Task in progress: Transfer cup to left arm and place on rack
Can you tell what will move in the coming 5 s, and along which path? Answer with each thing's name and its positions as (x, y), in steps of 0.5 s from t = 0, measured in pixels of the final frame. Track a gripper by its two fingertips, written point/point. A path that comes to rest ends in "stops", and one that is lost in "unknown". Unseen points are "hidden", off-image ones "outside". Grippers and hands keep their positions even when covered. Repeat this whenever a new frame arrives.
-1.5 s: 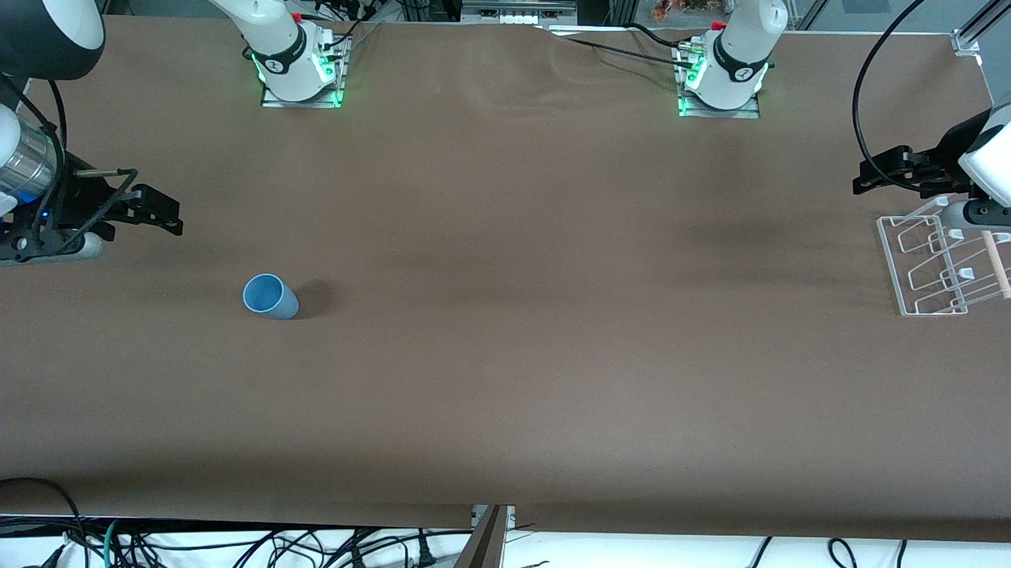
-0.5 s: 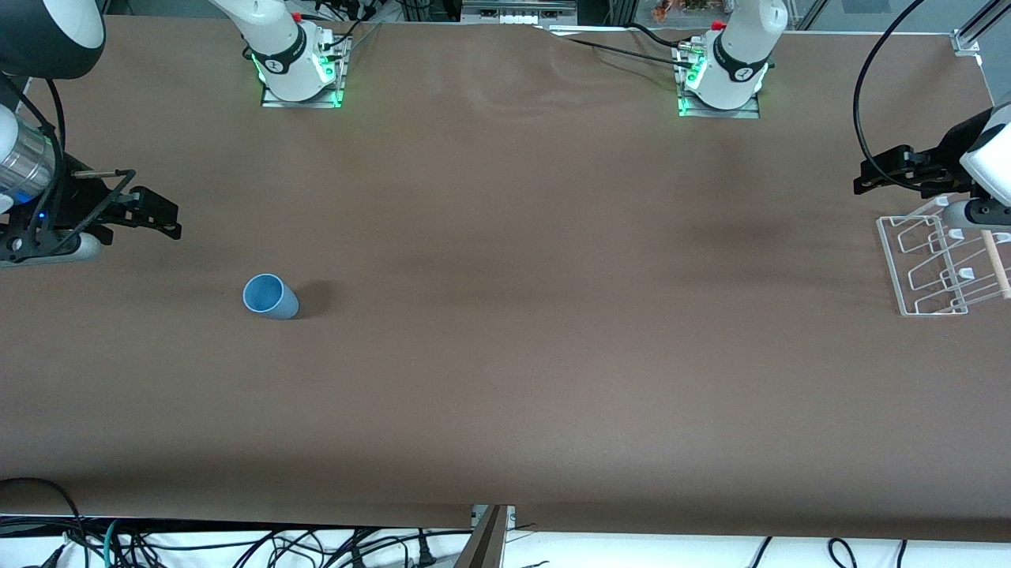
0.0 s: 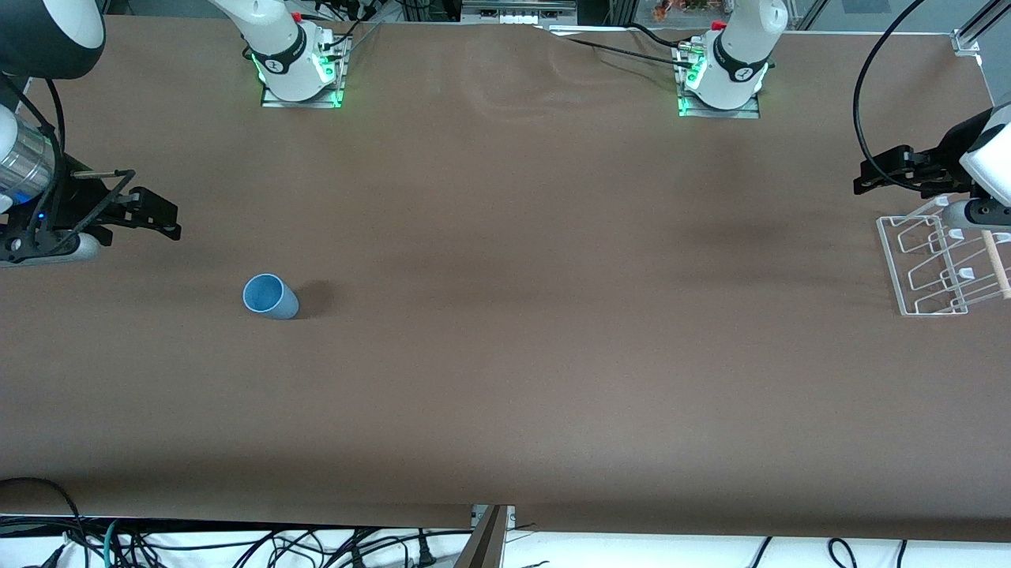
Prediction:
robot's left gripper: (857, 187)/(919, 191) (857, 187)/(919, 191) (857, 187)/(919, 191) (857, 187)/(918, 191) (857, 187)/(918, 191) (857, 188)/(918, 191) (857, 188)/(918, 191) (857, 188)/(918, 191) (853, 187)/(915, 191) (847, 189)/(910, 194) (818, 188)/(875, 198)
robot's right gripper: (113, 239)/(175, 234) (113, 240)/(175, 235) (112, 240)/(175, 235) (109, 245)/(172, 240) (110, 255)/(172, 251) (144, 258)/(202, 252) (189, 279)/(240, 269) (200, 295)/(246, 285) (214, 296)/(257, 287) (221, 297)/(261, 290) (237, 295)/(257, 292)

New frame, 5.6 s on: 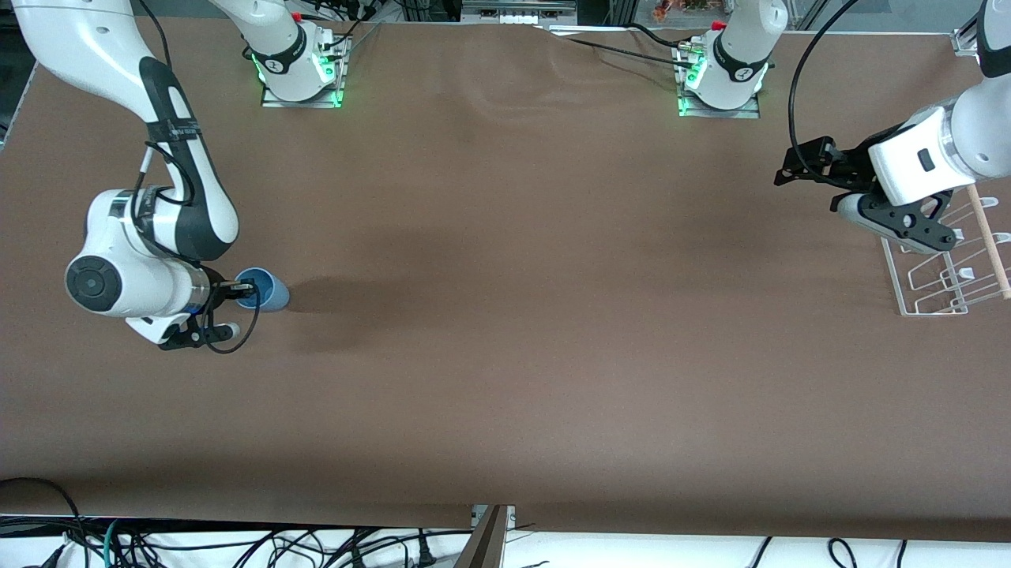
blue cup: (262, 290) (284, 260) (386, 231) (479, 249) (534, 270) (540, 276) (547, 275) stops
robot's left gripper: (778, 179)/(829, 203) (754, 176)/(800, 208) (750, 189)/(785, 234) (713, 191)/(732, 245) (658, 202)/(673, 258) (640, 240)/(651, 295) (605, 247)/(617, 303) (579, 240)/(591, 297) (554, 246)/(566, 302) (546, 252)/(557, 304) (546, 260)/(554, 302)
robot's right gripper: (241, 292)/(244, 291) (262, 262)/(264, 261) (365, 225)/(367, 225) (466, 231)/(468, 233) (525, 246)/(526, 249) (533, 250)/(534, 254) (542, 250)/(542, 253) stops

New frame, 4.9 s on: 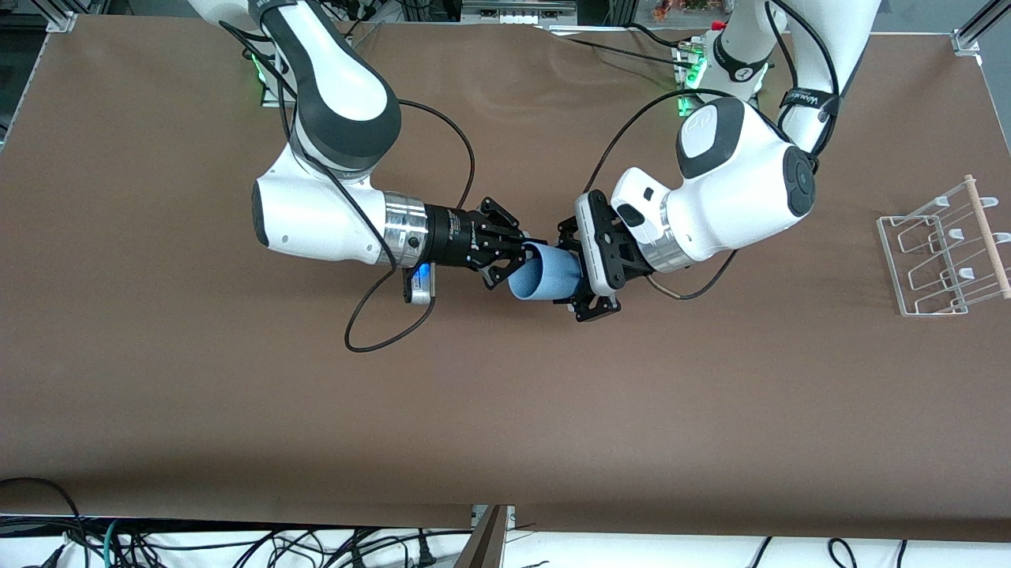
blue cup: (550, 273) (550, 273) (547, 270) (585, 284) (687, 300) (811, 296) (907, 293) hidden hidden hidden hidden
robot's left gripper: (546, 260)/(554, 302) (545, 260)/(554, 302) (542, 258)/(550, 299) (562, 268)/(572, 309) (693, 284)/(705, 323) (836, 290)/(849, 329) (940, 266)/(953, 305) outside outside outside outside
robot's right gripper: (544, 248)/(545, 251) (544, 248)/(545, 252) (532, 235)/(538, 277) (478, 241)/(485, 298) (398, 241)/(421, 284) (311, 216)/(355, 236) (173, 201)/(228, 197) (141, 212)/(201, 202) (137, 208)/(199, 199) (130, 211)/(193, 201) (122, 214)/(188, 204)

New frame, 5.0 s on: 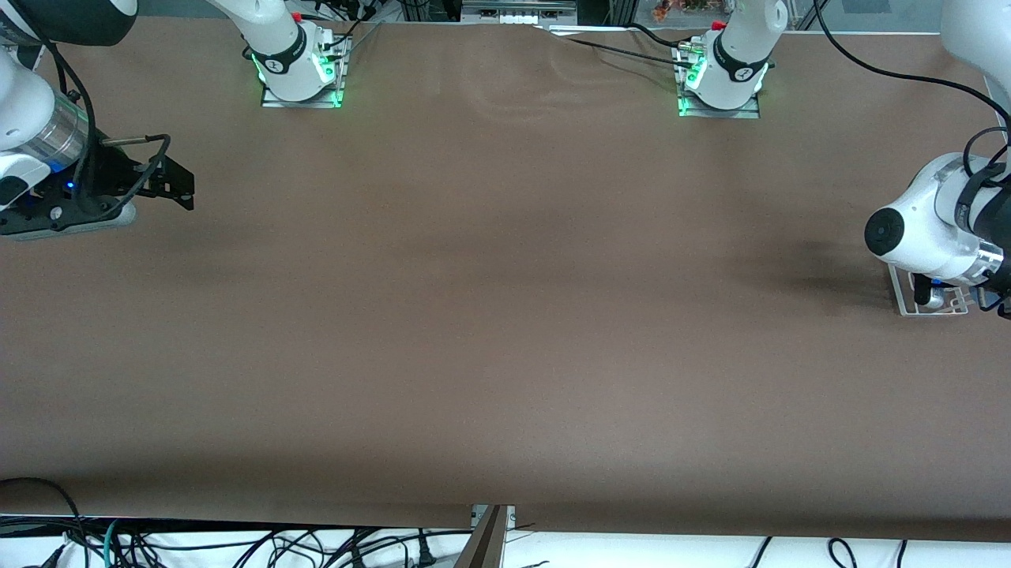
blue cup: hidden hidden hidden hidden (975, 282) (945, 286) stops
robot's left gripper: outside outside outside outside outside outside outside outside (996, 235)/outside (930, 229)/(1000, 251) (902, 226)/(968, 240)

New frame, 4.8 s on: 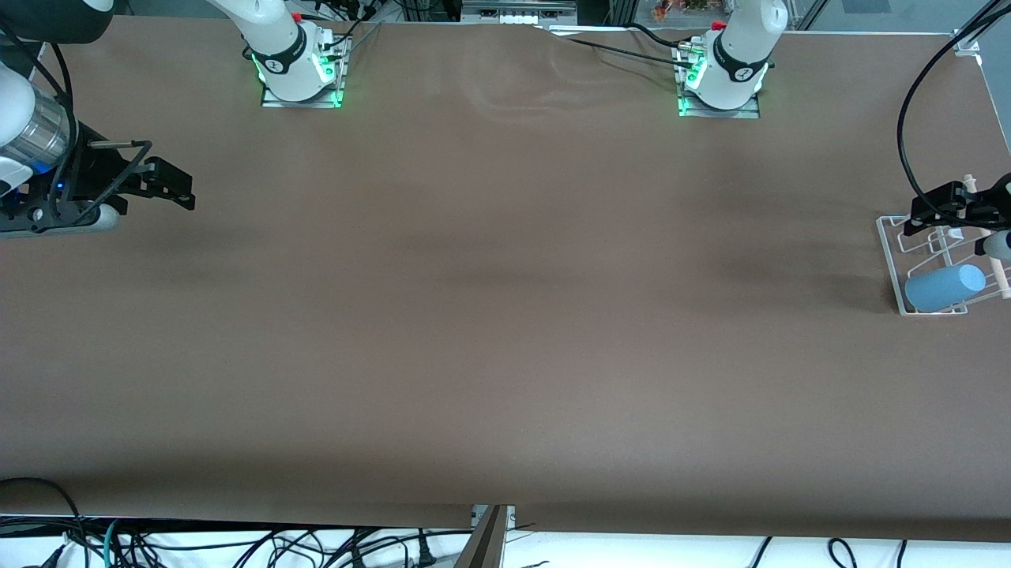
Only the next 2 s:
robot's left gripper: (908, 230)/(974, 247) (896, 222)/(962, 237) (906, 196)/(973, 209) (898, 190)/(964, 199) (885, 196)/(948, 205)

